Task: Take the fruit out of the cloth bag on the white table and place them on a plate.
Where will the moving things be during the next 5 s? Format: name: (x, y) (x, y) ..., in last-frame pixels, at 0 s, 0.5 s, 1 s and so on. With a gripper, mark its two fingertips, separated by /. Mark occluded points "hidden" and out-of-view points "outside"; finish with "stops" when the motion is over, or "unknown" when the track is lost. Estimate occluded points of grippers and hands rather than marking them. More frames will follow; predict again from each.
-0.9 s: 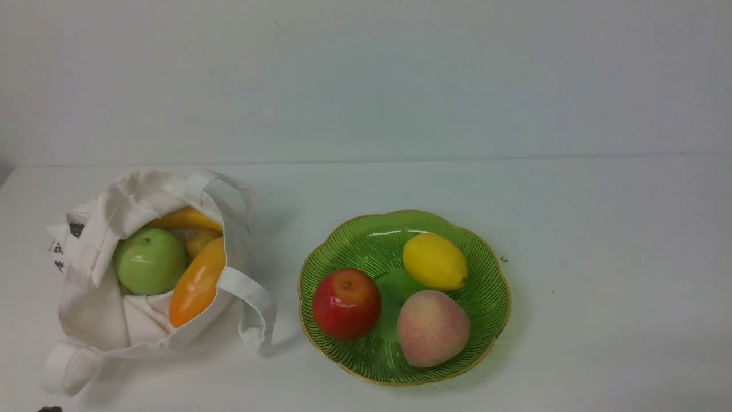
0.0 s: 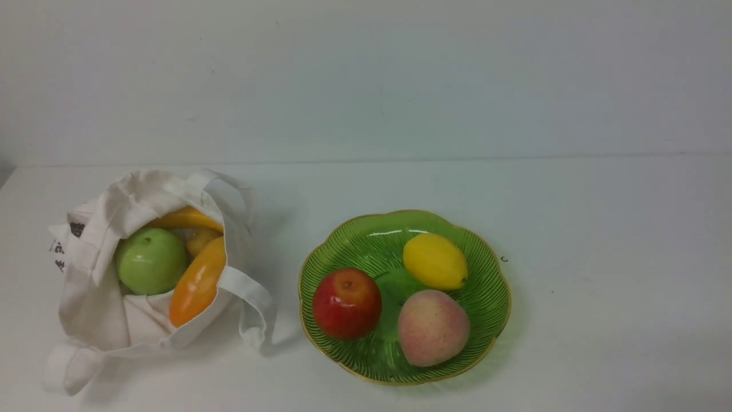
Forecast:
orange mango: (200, 282) (200, 282) (200, 282) (201, 285) (208, 274) (219, 252) (230, 230) (411, 211) (409, 228) (401, 263) (391, 264)
yellow lemon: (435, 262) (435, 262) (435, 262) (435, 262) (435, 262) (435, 262) (435, 262) (435, 262) (435, 262) (460, 260) (456, 268)
robot's left gripper: outside (136, 273)/(136, 273) (180, 286)/(180, 286) (173, 274)/(215, 288) (181, 294)/(219, 307) (121, 278)/(166, 294) (189, 238)/(236, 245) (380, 216)/(424, 224) (385, 234)/(426, 239) (362, 236)/(414, 241) (315, 179)/(318, 180)

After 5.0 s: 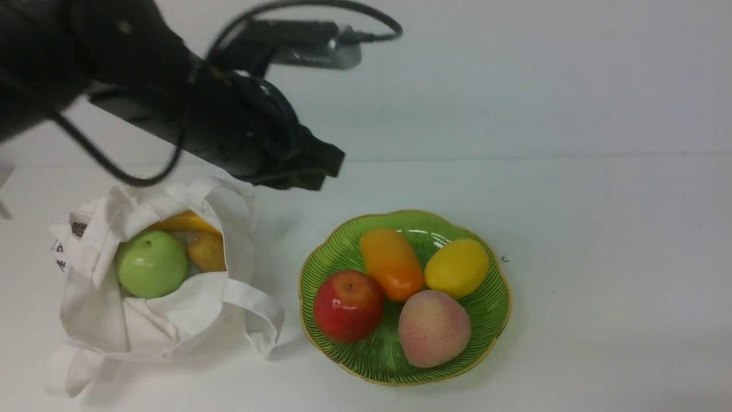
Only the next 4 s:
robot's left gripper: (315, 179)/(318, 180) (77, 116)/(77, 116) (18, 307)/(18, 307) (16, 321)/(16, 321) (31, 405)/(31, 405) outside stops

